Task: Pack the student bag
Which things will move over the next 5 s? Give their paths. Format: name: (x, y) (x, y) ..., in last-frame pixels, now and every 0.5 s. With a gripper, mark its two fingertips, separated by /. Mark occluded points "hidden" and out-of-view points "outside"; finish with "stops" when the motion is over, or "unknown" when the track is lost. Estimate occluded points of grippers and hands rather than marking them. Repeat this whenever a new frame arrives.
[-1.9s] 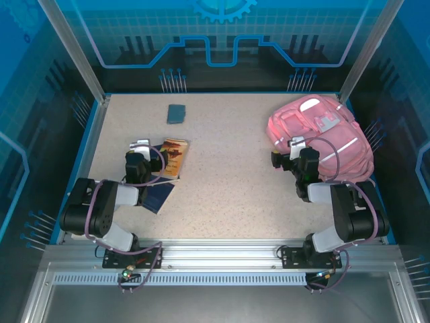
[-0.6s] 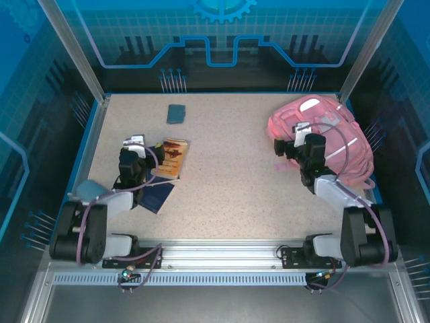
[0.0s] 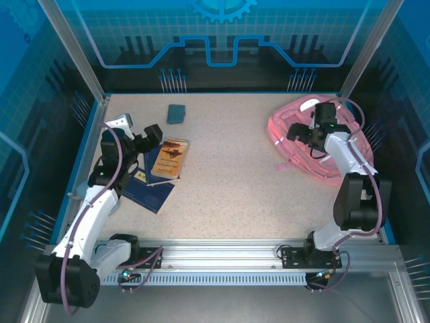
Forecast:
pink backpack: (322, 139) (320, 139) (267, 158) (255, 156) (242, 154) (239, 151) (238, 146) (236, 144) (235, 142) stops
robot's left gripper: (134, 134)/(156, 127) (144, 142)/(164, 134) (154, 150)/(173, 143) (193, 159)/(210, 155) (221, 170)/(232, 167) (208, 151)/(223, 149) (236, 147)/(249, 154) (240, 153)/(247, 158) (243, 146)/(244, 147) (235, 128)/(235, 128) (235, 132)/(235, 132)
robot's right gripper: (292, 135)/(314, 143) (296, 145)/(312, 157) (220, 148)/(238, 154) (267, 146)/(287, 152) (253, 161)/(269, 168) (255, 146)/(271, 153) (279, 160)/(298, 168) (280, 165)/(297, 173) (270, 169)/(281, 169) (266, 160)/(272, 159) (264, 156)/(272, 155)

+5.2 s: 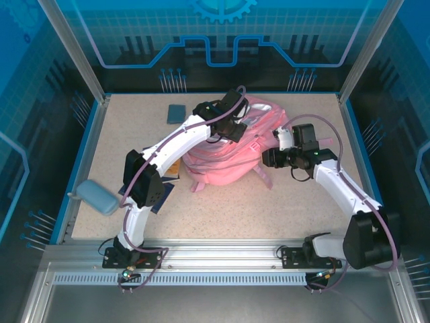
robot's left gripper: (235, 132)/(235, 132) (235, 131)/(236, 132) (236, 132)/(236, 132) (236, 131)/(237, 131) (236, 130)/(236, 130) (236, 131)/(236, 131) (241, 129)/(242, 129) (245, 130)/(245, 130) (246, 130)/(247, 130) (216, 137)/(229, 136) (220, 168)/(232, 168)
robot's right gripper: (263, 157)/(269, 156) (260, 158)/(267, 157) (263, 158)/(263, 158) (262, 157)/(266, 156) (263, 155)/(266, 154) (260, 158)/(260, 158) (236, 174)/(236, 173) (252, 159)/(262, 162) (243, 156)/(248, 160) (244, 154)/(244, 154) (236, 149)/(236, 149)

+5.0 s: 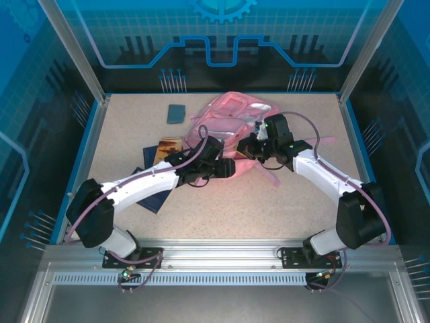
pink backpack: (234, 137) (232, 136) (232, 136) (239, 137) (249, 138) (258, 140) (261, 141) (261, 141) (263, 142) (265, 143) (266, 143)
robot's left gripper: (220, 168)/(232, 168) (221, 166)/(229, 165) (223, 166)/(224, 166) (218, 166)/(218, 166) (224, 169)/(225, 169) (257, 176)/(257, 176) (259, 179)/(259, 179) (250, 181)/(250, 181) (233, 173)/(233, 173) (257, 178)/(257, 178) (251, 179)/(251, 179)
robot's right gripper: (236, 149)/(236, 149) (231, 148)/(231, 148) (229, 149)/(229, 149) (249, 151)/(250, 151) (262, 154)/(272, 161) (270, 162)/(280, 174) (264, 168)/(272, 185) (271, 177)/(274, 181) (277, 170)/(285, 181) (273, 167)/(282, 182) (271, 176)/(273, 181)

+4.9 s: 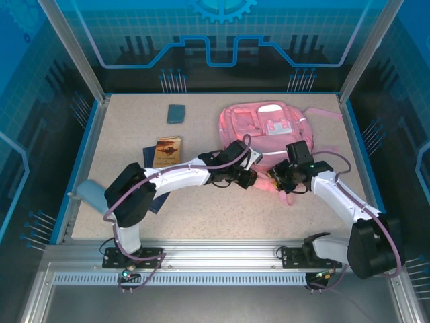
pink backpack: (267, 143) (265, 141) (267, 141) (259, 139) (257, 136) stops
orange paperback book: (167, 156) (167, 156) (167, 156) (167, 156) (167, 156) (173, 158) (191, 185) (191, 188) (191, 188) (193, 187) (197, 183)
robot's left gripper: (254, 179)/(254, 179) (233, 165)/(233, 165) (224, 150)/(225, 150) (201, 136)/(215, 138) (157, 151)/(174, 146) (164, 157)/(177, 154) (187, 186)/(200, 182) (170, 189)/(186, 180) (173, 194)/(186, 184) (179, 193)/(189, 184) (188, 184)/(194, 177)
robot's right gripper: (270, 175)/(273, 182) (274, 171)/(275, 173) (276, 171)/(277, 173) (246, 167)/(250, 172) (226, 157)/(241, 167) (222, 162)/(239, 168) (220, 164)/(239, 167) (200, 169)/(214, 168) (199, 180)/(208, 179) (197, 181)/(205, 181) (201, 179)/(208, 180)

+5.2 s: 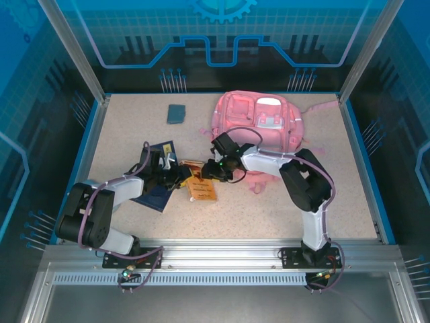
orange paperback book: (200, 180) (196, 152) (195, 135) (198, 125) (242, 135) (278, 148) (285, 158) (298, 158) (300, 161) (287, 166) (277, 159)
robot's left gripper: (191, 178)/(194, 176) (187, 153)/(189, 151) (188, 127)/(188, 124) (188, 125)/(187, 121) (199, 137)/(209, 128) (221, 141)/(235, 142) (225, 147)/(234, 144) (233, 143)/(233, 143) (221, 118)/(222, 117) (225, 108)/(225, 108) (226, 108)/(226, 108)
robot's right gripper: (203, 178)/(211, 179) (213, 153)/(227, 163) (213, 132)/(217, 147) (209, 131)/(209, 135) (249, 135)/(251, 138) (290, 148)/(295, 152) (291, 158)/(296, 161) (300, 159)/(304, 163) (306, 160)/(311, 164) (294, 168)/(297, 171) (283, 155)/(284, 159)

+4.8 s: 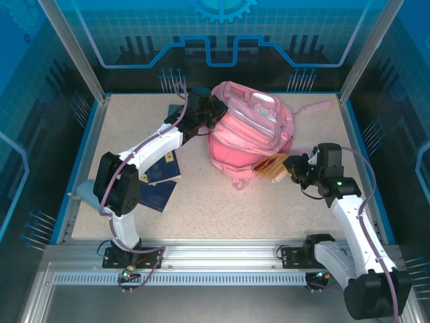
orange paperback book: (275, 167) (279, 146) (277, 149) (277, 149) (277, 149) (277, 149) (277, 149) (270, 143) (254, 133) (246, 127) (245, 128)
robot's left gripper: (225, 108)/(225, 108) (225, 116)/(225, 116) (217, 133)/(231, 130) (234, 131)/(244, 143) (240, 133)/(248, 148) (239, 134)/(246, 148) (245, 132)/(246, 133) (246, 116)/(247, 116) (249, 113)/(249, 114) (248, 113)/(249, 114) (244, 118)/(244, 119)
robot's right gripper: (283, 162)/(285, 166) (290, 143)/(290, 147) (289, 147)/(289, 150) (289, 146)/(289, 150) (288, 147)/(289, 150) (288, 148)/(289, 151) (289, 150)/(290, 153) (284, 145)/(285, 149) (264, 129)/(265, 133) (251, 121)/(254, 131) (262, 142)/(271, 155)

